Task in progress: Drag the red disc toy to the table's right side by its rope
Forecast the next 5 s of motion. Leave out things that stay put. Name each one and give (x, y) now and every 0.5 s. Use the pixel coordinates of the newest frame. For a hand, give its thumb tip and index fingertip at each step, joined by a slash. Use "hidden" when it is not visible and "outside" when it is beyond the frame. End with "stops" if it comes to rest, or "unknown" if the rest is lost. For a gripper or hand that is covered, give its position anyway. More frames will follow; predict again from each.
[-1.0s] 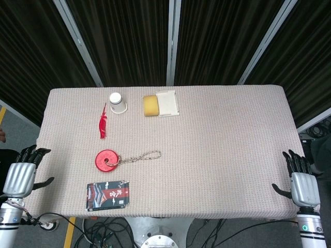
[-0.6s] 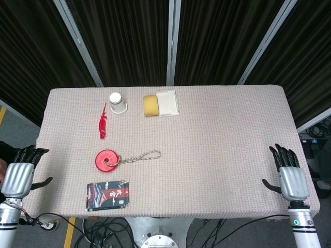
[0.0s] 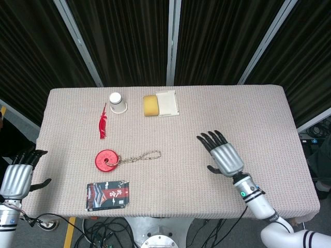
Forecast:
red disc toy with rope: (107, 161) (107, 161) (107, 161) (107, 161) (107, 161) (107, 161) (108, 161) (111, 160) (142, 157) (194, 149) (229, 143)
left robot hand: (51, 179)/(48, 152) (46, 180)/(42, 152) (41, 180)/(35, 151) (40, 180)/(34, 152) (40, 180)/(34, 152) (40, 180)/(34, 152) (41, 180)/(35, 152) (42, 179)/(37, 151) (45, 179)/(40, 151) (47, 179)/(42, 151) (49, 178)/(44, 151)
right robot hand: (207, 166)/(197, 136) (163, 166)/(147, 142) (146, 168)/(130, 146) (146, 168)/(131, 145) (147, 166)/(133, 144) (149, 165)/(136, 146) (155, 160)/(146, 146) (170, 149)/(165, 138) (210, 133)/(210, 124) (271, 124)/(274, 117) (299, 126)/(302, 121)

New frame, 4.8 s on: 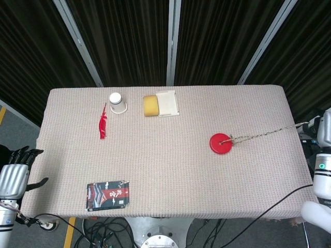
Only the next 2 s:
red disc toy with rope: (221, 144) (241, 143) stops
right robot hand: (304, 126)/(309, 121) (292, 127)/(292, 120) (226, 126)/(228, 117) (232, 146)/(228, 111) (251, 158)/(250, 122)

